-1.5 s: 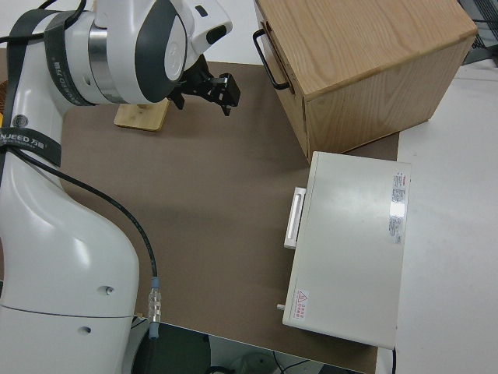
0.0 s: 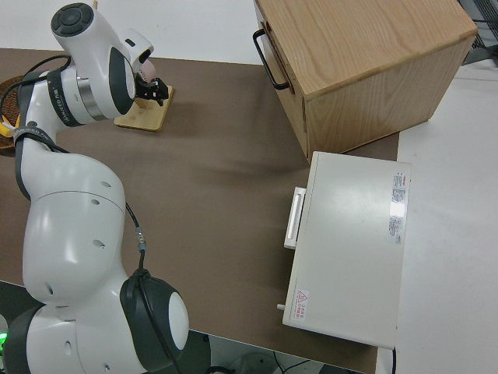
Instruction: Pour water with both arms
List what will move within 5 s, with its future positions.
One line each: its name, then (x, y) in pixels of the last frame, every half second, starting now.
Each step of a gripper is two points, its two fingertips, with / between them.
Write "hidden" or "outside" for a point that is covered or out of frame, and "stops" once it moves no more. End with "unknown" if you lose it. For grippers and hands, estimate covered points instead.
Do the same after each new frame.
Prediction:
pink mug: (138, 73) (138, 73) (138, 73) (138, 73) (139, 73) (140, 71) (148, 69) (176, 63) (172, 97) (167, 135) (113, 156)
robot's right gripper: (157, 98)/(125, 103) (161, 84)/(132, 95) (158, 73)/(139, 82) (152, 74)/(144, 78) (149, 76)/(147, 76) (148, 72)/(146, 73) (160, 66)/(158, 66) (186, 59)/(184, 59) (202, 86)/(200, 87) (187, 137)/(185, 137) (120, 161)/(118, 161)

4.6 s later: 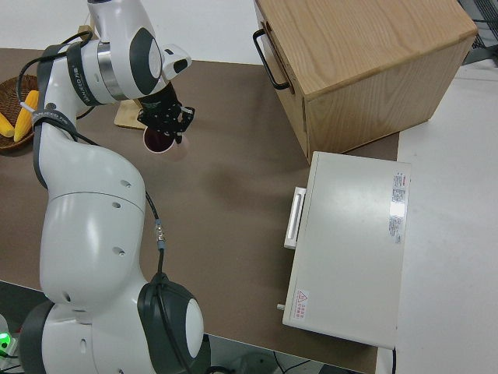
pink mug: (166, 143) (100, 159) (85, 160) (73, 159) (64, 159) (64, 159) (64, 159) (64, 159) (64, 159) hidden (64, 159)
white bottle with clear base: hidden hidden hidden hidden hidden hidden hidden hidden hidden (16, 183) (28, 188)
robot's left gripper: outside outside outside outside outside outside outside outside (3, 182)/outside (18, 191)/(3, 184) (35, 196)/(20, 189)
robot's right gripper: (179, 142)/(177, 142) (108, 164)/(107, 164) (76, 167)/(74, 166) (65, 171)/(64, 170) (70, 171)/(61, 164) (69, 166)/(47, 149) (68, 147)/(42, 127) (133, 132)/(101, 119) (203, 128)/(167, 121) (234, 126)/(196, 120) (238, 127)/(201, 121)

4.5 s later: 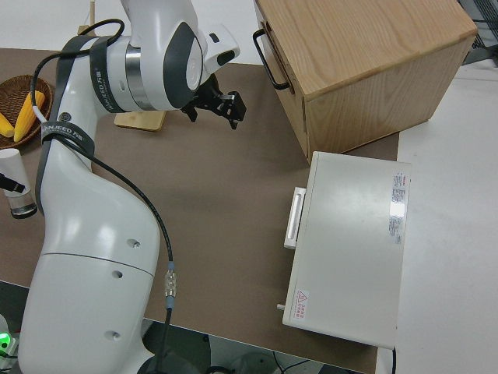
white bottle with clear base: (16, 183) (29, 188) (25, 173) (21, 157) (17, 145) (16, 143) (16, 142) stops
robot's left gripper: (19, 191)/(5, 185) (35, 196)/(21, 189) (40, 192)/(26, 186) (36, 189)/(22, 183) (36, 187)/(22, 182) (35, 187)/(21, 181) (34, 186)/(20, 181) (32, 185)/(18, 180) stops
robot's right gripper: (235, 126)/(197, 120) (239, 127)/(201, 121) (236, 124)/(198, 119) (230, 105)/(190, 100) (231, 103)/(190, 98) (230, 98)/(189, 93) stops

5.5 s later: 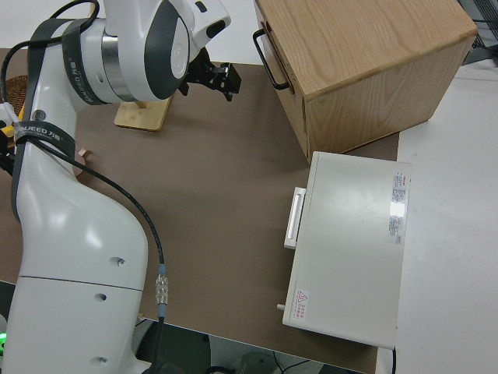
white bottle with clear base: (16, 136) (15, 136) (15, 136) (15, 139) (23, 178) hidden hidden hidden hidden hidden hidden
robot's left gripper: (29, 184)/(15, 179) (29, 185)/(15, 180) (29, 184)/(14, 179) (34, 181)/(18, 177) (28, 185)/(12, 181) (10, 172)/outside outside outside outside outside outside

